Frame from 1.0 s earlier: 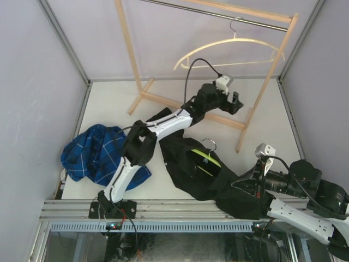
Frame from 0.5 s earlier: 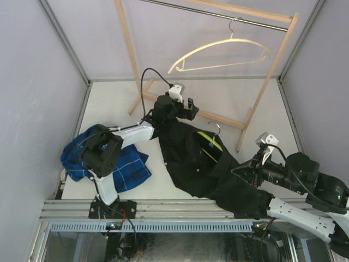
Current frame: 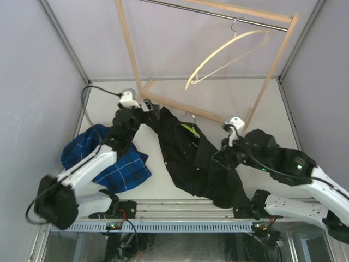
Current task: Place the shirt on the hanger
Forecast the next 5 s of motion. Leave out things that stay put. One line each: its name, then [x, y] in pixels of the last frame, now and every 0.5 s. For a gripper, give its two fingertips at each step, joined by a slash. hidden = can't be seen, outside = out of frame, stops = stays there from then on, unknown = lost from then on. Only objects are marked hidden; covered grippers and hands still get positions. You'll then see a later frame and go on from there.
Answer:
black shirt: [196, 160] [174, 144] [149, 109] [155, 104] [162, 96] [170, 88] [177, 80] [177, 81] [178, 83] stops
green hanger: [190, 133] [148, 105] [133, 54] [149, 47] [163, 40] [176, 33] [190, 26] [189, 27] stops
cream hanger: [230, 54] [228, 63] [227, 62] [236, 65] stops
robot's left gripper: [141, 107]/[158, 105] [97, 120]/[117, 114] [93, 131]/[114, 125] [92, 132]/[113, 126] [92, 132]/[113, 126] [92, 132]/[113, 126] [95, 132]/[115, 127] [95, 132]/[116, 127] [95, 132]/[115, 127] [98, 133]/[118, 127] [107, 148]/[125, 141]
robot's right gripper: [214, 156]/[215, 155] [167, 127]/[168, 126] [147, 79]/[149, 79] [165, 71]/[167, 70] [197, 76]/[199, 76] [198, 61]/[200, 61] [198, 54]/[200, 54] [197, 52]/[199, 52] [189, 55]/[204, 58] [178, 85]/[202, 79] [193, 140]/[210, 126]

